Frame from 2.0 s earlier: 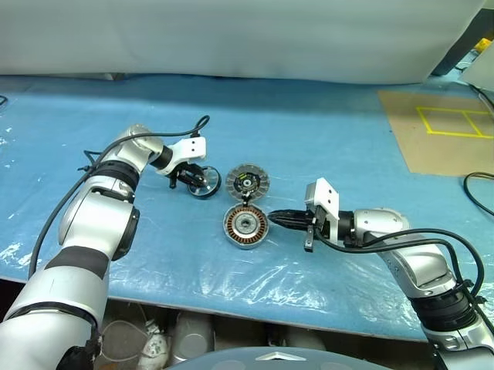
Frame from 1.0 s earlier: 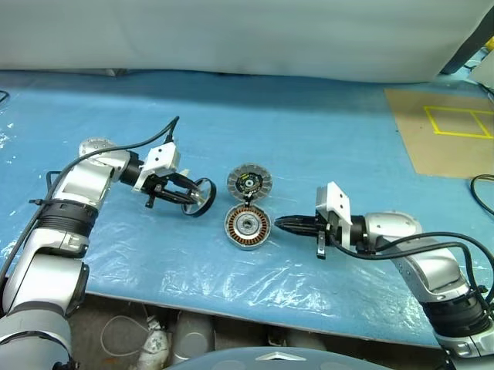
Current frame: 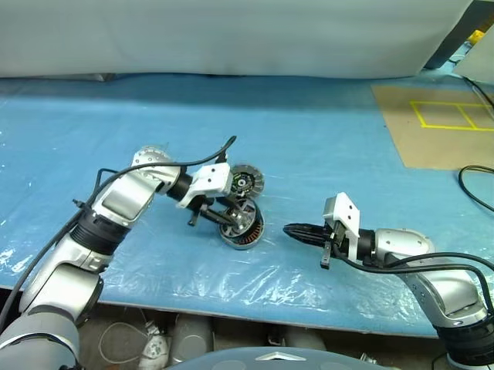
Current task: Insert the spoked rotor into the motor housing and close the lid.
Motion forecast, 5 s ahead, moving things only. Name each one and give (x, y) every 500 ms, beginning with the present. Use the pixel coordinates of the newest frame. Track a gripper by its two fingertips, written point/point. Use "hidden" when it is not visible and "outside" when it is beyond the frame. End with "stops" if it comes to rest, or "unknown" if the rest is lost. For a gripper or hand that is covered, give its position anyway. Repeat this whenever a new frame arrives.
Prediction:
round motor housing: (242, 227) (242, 226) (243, 226) (242, 227) (242, 227) (241, 226) (237, 226) (234, 225) stops
round metal lid: (242, 182) (243, 181) (244, 181) (245, 183) (246, 183) (245, 183) (241, 182) (237, 182) (232, 182) stops
left gripper: (241, 208)/(235, 224) (240, 207)/(235, 223) (242, 209)/(237, 224) (238, 208)/(233, 223) (240, 204)/(233, 228) (237, 204)/(233, 229) (228, 209)/(230, 235) (219, 213)/(228, 240) (210, 220)/(222, 247) (202, 222)/(214, 247) (188, 207)/(200, 227)
right gripper: (283, 227)/(283, 230) (275, 226)/(275, 229) (276, 225)/(276, 228) (276, 227)/(276, 230) (277, 229)/(277, 232) (271, 227)/(271, 230) (260, 225)/(260, 228) (249, 222)/(249, 225) (237, 220)/(237, 223) (224, 218)/(224, 221) (230, 213)/(230, 216)

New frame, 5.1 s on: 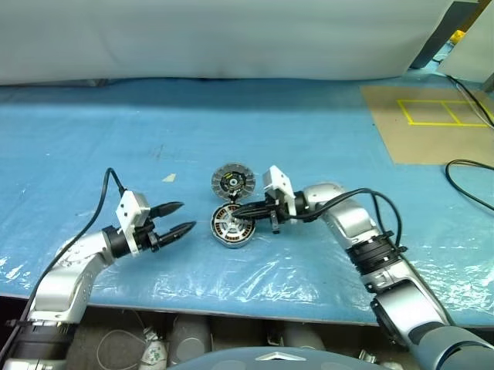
round metal lid: (233, 182) (238, 181) (241, 182) (246, 183) (247, 194) (246, 210) (245, 223) (245, 222) (243, 221) (239, 221) (238, 220)
left gripper: (184, 203)/(197, 222) (204, 183)/(206, 186) (224, 176)/(226, 179) (243, 169)/(244, 172) (253, 184)/(253, 187) (253, 214)/(252, 217) (252, 240)/(250, 244) (252, 232)/(250, 235) (241, 225)/(240, 228) (214, 230)/(214, 233) (211, 236)/(211, 239)
right gripper: (232, 212)/(232, 215) (251, 216)/(251, 219) (261, 219)/(261, 222) (271, 221)/(271, 225) (274, 223)/(274, 226) (277, 225)/(277, 228) (278, 224)/(278, 227) (272, 220)/(272, 224) (264, 214)/(264, 225) (254, 203)/(252, 231) (239, 201)/(238, 234)

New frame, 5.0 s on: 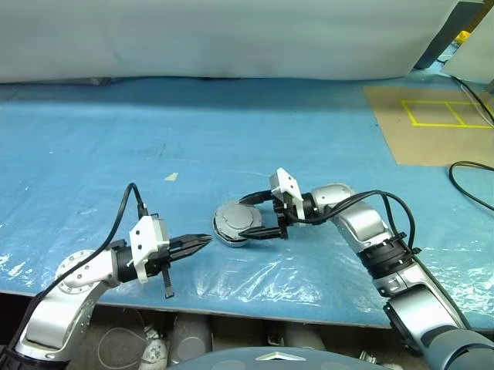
round metal lid: (238, 220) (237, 219) (235, 221) (230, 221) (227, 221) (226, 222) (227, 223) (229, 225) (231, 226) stops
left gripper: (211, 236)/(211, 239) (210, 245)/(211, 248) (216, 230)/(217, 233) (197, 242)/(199, 245) (187, 251)/(188, 254) (190, 254)/(191, 257) (195, 249)/(196, 252) (213, 226)/(214, 229) (211, 222)/(212, 225) (216, 223)/(217, 226) (218, 225)/(219, 228)
right gripper: (239, 201)/(238, 234) (234, 202)/(233, 234) (230, 205)/(229, 232) (225, 205)/(224, 232) (221, 205)/(221, 232) (220, 206)/(221, 234) (220, 206)/(221, 234) (221, 209)/(222, 237) (225, 210)/(224, 237) (227, 210)/(225, 237) (233, 207)/(231, 240)

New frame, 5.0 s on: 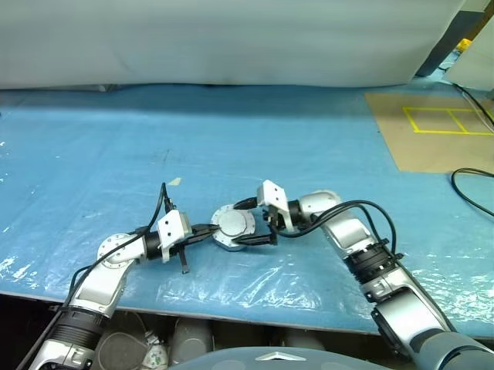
round motor housing: (233, 229) (234, 229) (233, 228) (232, 226) (230, 224) (226, 224) (225, 208) (219, 183) (216, 176) (220, 174) (217, 178)
round metal lid: (233, 226) (234, 225) (233, 224) (231, 222) (229, 222) (225, 221) (224, 206) (218, 181) (215, 174) (219, 173) (216, 177)
left gripper: (218, 225)/(219, 228) (219, 224)/(220, 227) (219, 225)/(220, 228) (218, 226)/(219, 229) (215, 227)/(216, 230) (220, 217)/(221, 220) (195, 211)/(199, 214) (188, 196)/(192, 200) (199, 180)/(197, 190) (203, 171)/(201, 183) (190, 181)/(191, 190)
right gripper: (233, 207)/(231, 240) (257, 196)/(250, 215) (247, 210)/(246, 223) (238, 219)/(242, 227) (242, 219)/(244, 226) (239, 217)/(241, 224) (239, 200)/(242, 208) (236, 174)/(239, 184) (234, 166)/(237, 178) (238, 165)/(240, 176) (235, 168)/(237, 179)

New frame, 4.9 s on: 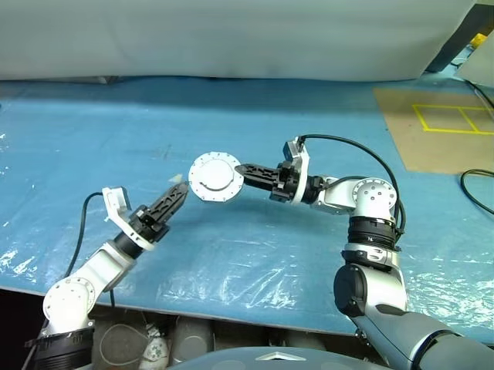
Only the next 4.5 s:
round motor housing: (217, 178) (217, 180) (216, 181) (216, 180) (201, 169) (148, 162) (126, 171) (111, 181) (114, 178) (107, 180)
round metal lid: (216, 177) (216, 178) (215, 180) (215, 178) (200, 167) (147, 160) (124, 169) (109, 177) (112, 174) (105, 176)
left gripper: (186, 182)/(188, 190) (205, 175)/(203, 186) (225, 169)/(219, 182) (224, 168)/(219, 181) (208, 156)/(205, 170) (154, 149)/(154, 161) (132, 159)/(130, 173) (95, 168)/(95, 180) (94, 179)/(96, 194) (193, 161)/(209, 177)
right gripper: (235, 167)/(237, 179) (234, 169)/(237, 180) (234, 170)/(236, 181) (233, 169)/(236, 181) (235, 166)/(238, 178) (238, 169)/(243, 177) (260, 170)/(265, 177) (261, 176)/(265, 182) (258, 181)/(259, 187) (269, 176)/(258, 183)

